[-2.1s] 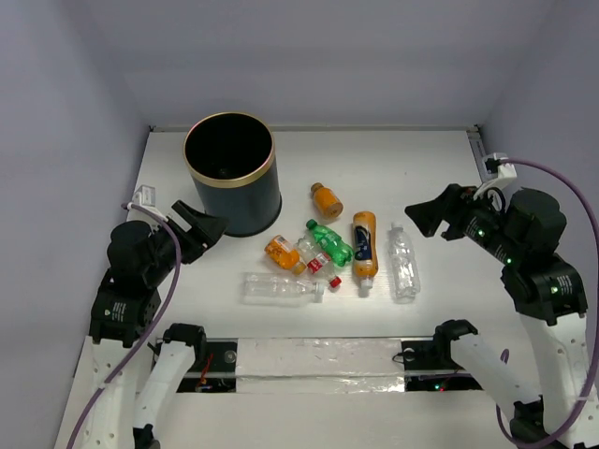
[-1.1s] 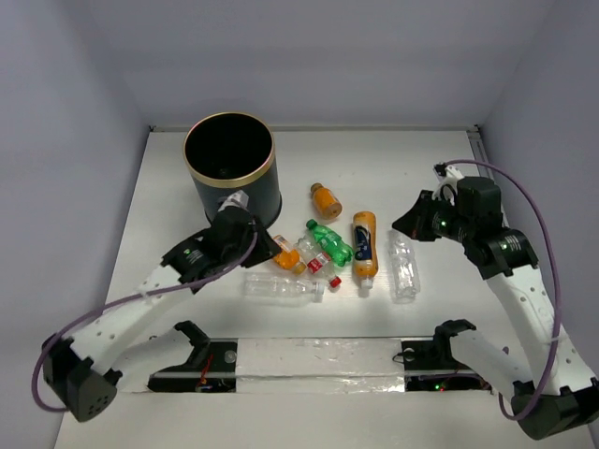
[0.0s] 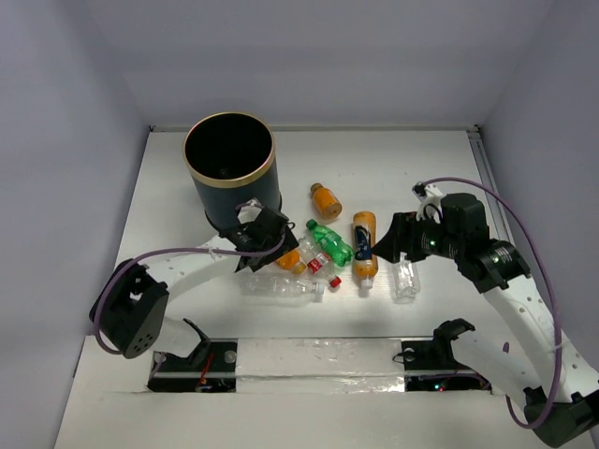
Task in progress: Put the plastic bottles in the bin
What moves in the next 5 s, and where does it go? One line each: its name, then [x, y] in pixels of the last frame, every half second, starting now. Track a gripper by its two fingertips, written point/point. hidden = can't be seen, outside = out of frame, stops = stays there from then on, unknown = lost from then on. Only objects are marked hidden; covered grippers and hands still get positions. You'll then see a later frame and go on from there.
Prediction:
small orange bottle: [285, 256] [280, 256] [268, 231] [242, 144] [235, 147] [251, 166] [251, 166] [244, 166] stops
tall orange bottle with blue label: [365, 249] [365, 249] [365, 249] [367, 240] [360, 186] [294, 112] [241, 126] [249, 147] stops
wide clear bottle: [283, 288] [282, 289] [282, 293] [280, 308] stops
left gripper: [299, 242]/[270, 264] [292, 241]/[267, 261] [277, 218]/[258, 236] [251, 132]/[235, 154] [234, 132]/[221, 152] [215, 140]/[213, 165] [203, 149]/[197, 184] [216, 142]/[208, 178] [228, 133]/[217, 167] [231, 123]/[217, 159] [216, 113]/[197, 158]
right gripper: [372, 250]/[393, 263] [372, 253]/[397, 257] [358, 231]/[380, 235] [357, 222]/[378, 225] [352, 167]/[372, 176] [288, 88]/[308, 105] [233, 102]/[254, 118] [251, 122]/[266, 140] [271, 238]/[295, 255] [246, 302]/[259, 322] [242, 314]/[241, 331]

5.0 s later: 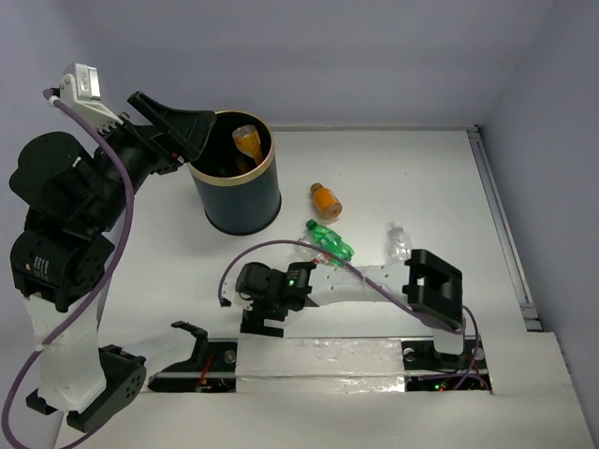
wide clear bottle: [279, 308] [268, 298] [261, 205] [255, 109] [232, 155] [219, 173] stops
clear bottle with red label and cap: [317, 262] [317, 262] [317, 262] [317, 262] [317, 262] [317, 262] [317, 262] [317, 262] [316, 264] [308, 249] [255, 166]
slim clear bottle: [403, 263] [403, 263] [403, 263] [403, 263] [403, 263] [403, 263] [403, 263] [403, 262] [402, 262] [402, 260] [403, 222]
left gripper: [216, 113]/[197, 158] [218, 112]/[195, 158] [221, 112]/[191, 163] [234, 135]/[203, 182] [249, 182]/[224, 213] [281, 216]/[253, 239] [316, 247]/[288, 261] [315, 241]/[295, 260] [314, 244]/[294, 259] [311, 228]/[291, 242] [256, 151]/[239, 168]
right gripper: [242, 314]/[241, 331] [226, 299]/[237, 316] [223, 193]/[253, 220] [231, 80]/[255, 112] [207, 104]/[225, 124] [292, 154]/[308, 177] [384, 213]/[400, 235] [394, 235]/[413, 247] [396, 236]/[416, 245] [386, 248]/[413, 256] [387, 214]/[413, 227]

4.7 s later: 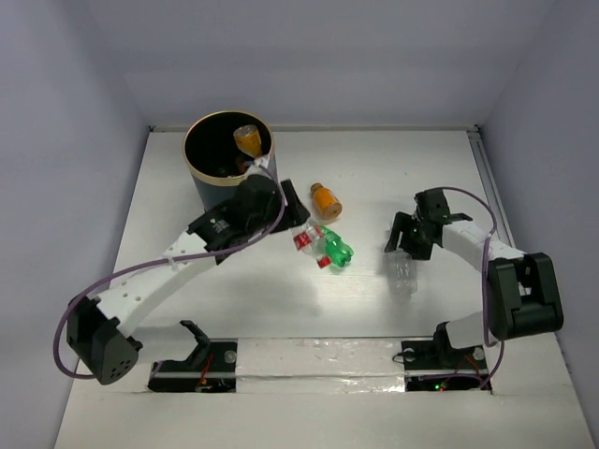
clear bottle with red label and cap: [305, 238] [223, 120] [218, 146] [215, 166] hidden hidden [210, 167] stops
slim clear bottle: [402, 258] [404, 199] [323, 132] [259, 92] hidden hidden [228, 155] stops
green bottle: [330, 242] [330, 242] [330, 242] [330, 242] [330, 242] [330, 242] [330, 242] [330, 243] [321, 246] [291, 219] [222, 122]
small orange bottle: [326, 200] [326, 200] [326, 200] [326, 200] [326, 200] [326, 200] [326, 200] [327, 199] [330, 189] [332, 187] [335, 193]
left gripper: [310, 216]/[288, 231] [221, 109]/[207, 126] [219, 107]/[203, 130] [218, 116]/[202, 142] [253, 153]/[239, 175] [296, 193]/[279, 213] [330, 219]/[303, 240] [350, 224]/[315, 248] [336, 235]/[309, 251] [305, 212]/[281, 225] [235, 116]/[216, 133]
right gripper: [386, 251]/[413, 258] [387, 190]/[414, 207] [306, 123]/[332, 143] [245, 86]/[270, 106] [263, 103]/[284, 123] [313, 138]/[335, 163] [346, 211]/[369, 233] [358, 251]/[384, 271] [347, 217]/[369, 233] [329, 176]/[352, 184] [326, 172]/[353, 191]

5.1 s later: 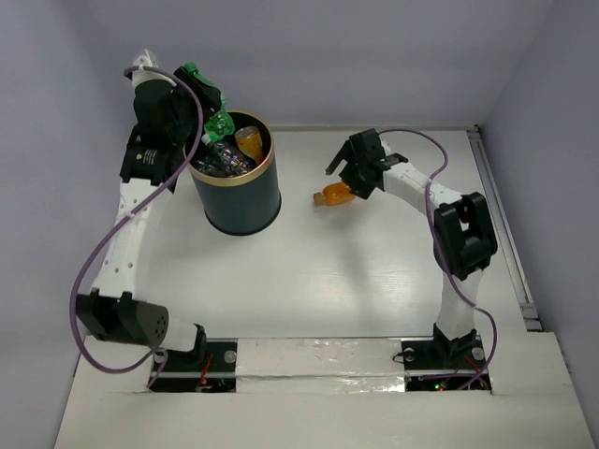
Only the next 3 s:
green bottle: [208, 101] [218, 125] [228, 148] [228, 151] [226, 156] [222, 158] [217, 160]
small orange bottle: [335, 195] [337, 196] [339, 197] [291, 161] [235, 138] [240, 144] [246, 150]
left gripper: [220, 95]/[202, 113] [224, 99]/[207, 122] [227, 103]/[212, 131] [227, 107]/[213, 137] [231, 111]/[216, 141] stops
right gripper: [327, 173]/[355, 195] [329, 178]/[355, 195] [332, 184]/[355, 196] [283, 148]/[306, 161] [227, 124]/[249, 137] [230, 122]/[254, 136] [232, 119]/[260, 135]

